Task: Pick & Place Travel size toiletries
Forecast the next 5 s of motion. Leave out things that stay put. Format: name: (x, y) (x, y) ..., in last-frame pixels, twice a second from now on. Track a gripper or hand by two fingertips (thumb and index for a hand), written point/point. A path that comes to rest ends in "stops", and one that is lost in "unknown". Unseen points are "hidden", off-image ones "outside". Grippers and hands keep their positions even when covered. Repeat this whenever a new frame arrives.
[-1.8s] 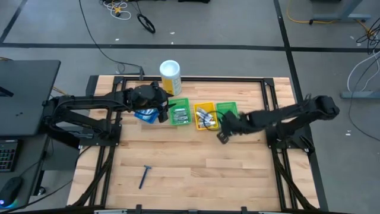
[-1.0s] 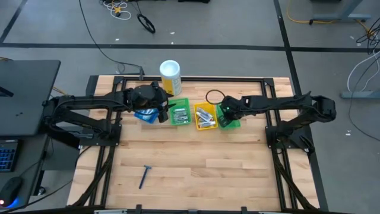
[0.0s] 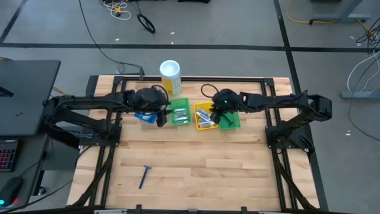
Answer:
blue disposable razor: (144, 177) (144, 177) (144, 177) hidden hidden hidden hidden hidden hidden hidden (213, 100)
robot's left gripper: (171, 104)/(174, 111) (164, 120)/(167, 126) (147, 153)/(152, 157) (144, 168)/(150, 171) (144, 177)/(150, 181) (142, 171)/(148, 176) (143, 171)/(148, 175) (147, 170)/(148, 170) (160, 150)/(161, 151) (191, 122)/(192, 124) (210, 100)/(210, 101)
robot's right gripper: (210, 110)/(213, 107) (199, 112)/(201, 107) (197, 105)/(200, 97) (198, 101)/(201, 93) (198, 101)/(201, 93) (197, 100)/(201, 92) (197, 99)/(200, 92) (197, 100)/(201, 92) (196, 102)/(199, 95) (212, 109)/(215, 102) (223, 117)/(224, 109)

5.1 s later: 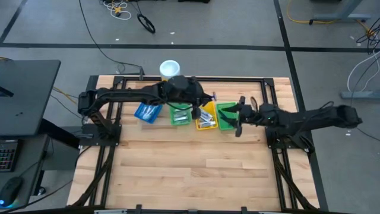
blue disposable razor: (213, 100) (215, 100) (215, 100) (215, 100) (215, 100) (215, 100) hidden hidden hidden (227, 118) (227, 118)
robot's left gripper: (211, 99)/(211, 100) (213, 99)/(213, 101) (213, 99)/(213, 101) (212, 99)/(212, 101) (212, 99)/(212, 101) (208, 96)/(209, 100) (194, 91)/(196, 98) (192, 85)/(195, 92) (191, 87)/(194, 94) (163, 79)/(166, 87) (139, 87)/(142, 96)
robot's right gripper: (220, 117)/(222, 109) (209, 110)/(209, 102) (204, 107)/(204, 102) (204, 105)/(204, 103) (204, 105)/(204, 103) (204, 103)/(205, 102) (214, 106)/(215, 105) (226, 120)/(227, 119) (225, 120)/(228, 117) (219, 99)/(220, 98) (231, 100)/(231, 100)

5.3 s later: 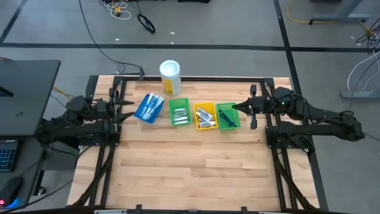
robot's left gripper: (136, 103)/(136, 111) (141, 109)/(142, 118) (145, 114)/(145, 122) (146, 116)/(146, 124) (148, 117)/(147, 125) (149, 118)/(149, 126) stops
robot's right gripper: (232, 107)/(232, 107) (242, 114)/(242, 114) (243, 120)/(243, 120) (240, 126)/(240, 126) (238, 116)/(238, 116) stops

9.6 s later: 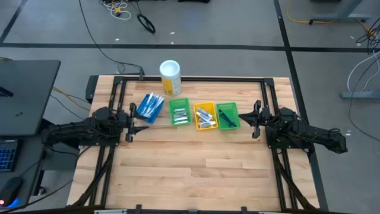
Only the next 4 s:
human hand: outside outside outside outside outside (0, 193)/(2, 182) (1, 194)/(8, 184) (1, 196)/(11, 185) (1, 196)/(11, 185)

